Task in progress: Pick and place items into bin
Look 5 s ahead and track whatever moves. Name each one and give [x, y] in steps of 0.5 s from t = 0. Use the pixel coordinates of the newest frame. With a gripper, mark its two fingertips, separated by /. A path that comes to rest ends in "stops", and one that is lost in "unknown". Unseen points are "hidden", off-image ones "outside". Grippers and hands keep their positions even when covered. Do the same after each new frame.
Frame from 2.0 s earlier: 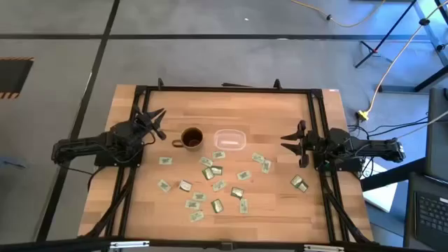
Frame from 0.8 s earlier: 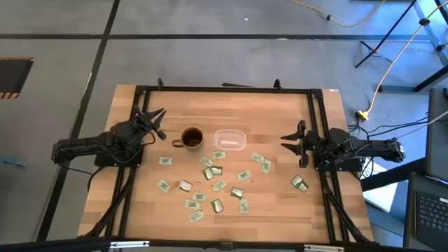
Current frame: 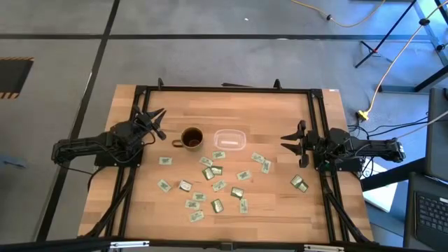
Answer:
robot's right gripper: [281, 144]/[281, 138] [281, 144]/[281, 138] [281, 144]/[281, 138] [281, 143]/[281, 138] [281, 136]/[282, 132] [281, 136]/[282, 132] [282, 136]/[282, 131] [271, 137]/[272, 131] [255, 150]/[256, 144] [254, 156]/[255, 151] [252, 157]/[254, 152]

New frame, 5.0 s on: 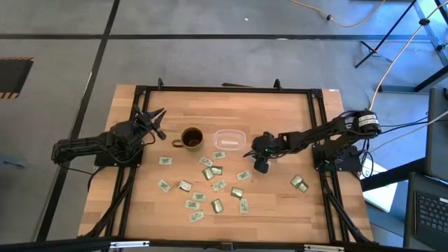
pale green packet: [258, 157] [258, 157] [258, 157] [257, 157] hidden hidden hidden hidden [232, 141] stops
robot's right gripper: [252, 157]/[254, 152] [254, 155]/[254, 154] [254, 155]/[254, 155] [250, 153]/[250, 153] [238, 134]/[238, 134] [231, 135]/[231, 135] [231, 137]/[231, 135] [250, 159]/[250, 155] [263, 172]/[262, 168] stops

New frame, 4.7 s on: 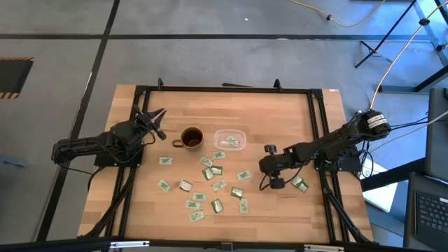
robot's right gripper: [262, 172]/[262, 169] [264, 170]/[264, 169] [254, 169]/[254, 169] [236, 145]/[236, 144] [232, 145]/[232, 144] [232, 143]/[233, 139] [255, 151]/[256, 146] [292, 172]/[295, 170] [301, 183]/[303, 181] stops

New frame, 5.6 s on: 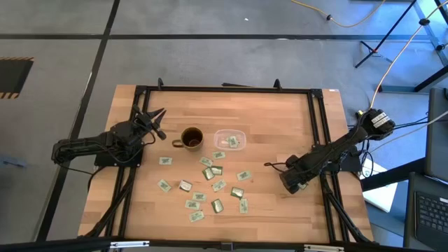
dark green packet: hidden hidden [271, 170] [240, 147] [237, 141] stops
robot's right gripper: [301, 179]/[302, 179] [296, 178]/[296, 178] [275, 170]/[275, 170] [244, 146]/[244, 146] [241, 138]/[241, 138] [241, 139]/[242, 137] [269, 160]/[271, 157] [295, 171]/[297, 168] [297, 175]/[299, 174] [297, 175]/[301, 173] [301, 172]/[306, 169]

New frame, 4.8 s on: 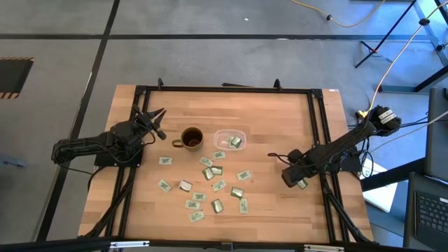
dark green packet: [301, 183] [301, 183] hidden hidden hidden hidden hidden hidden [253, 150] [237, 140] [231, 140]
robot's right gripper: [296, 176]/[301, 172] [301, 173]/[306, 170] [295, 174]/[300, 172] [295, 178]/[300, 175] [295, 179]/[301, 177] [295, 181]/[298, 180] [297, 180]/[298, 180] [293, 180]/[293, 180] [257, 155]/[257, 155] [233, 136]/[233, 136] [232, 139]/[232, 139]

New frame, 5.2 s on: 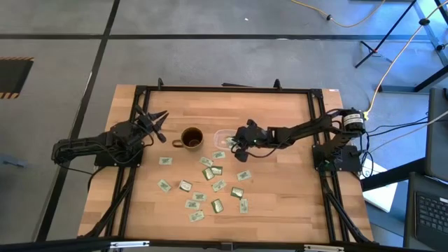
robot's left gripper: [167, 112]/[169, 113] [167, 112]/[169, 113] [167, 112]/[169, 114] [175, 123]/[176, 126] [182, 140]/[181, 148] [181, 147]/[181, 154] [172, 162]/[172, 166] [168, 161]/[170, 164] [170, 160]/[172, 163] [169, 162]/[170, 164] [175, 169]/[175, 169]
robot's right gripper: [232, 140]/[232, 138] [226, 152]/[226, 146] [226, 154]/[227, 149] [236, 163]/[237, 159] [254, 155]/[254, 150] [256, 151]/[257, 146] stops

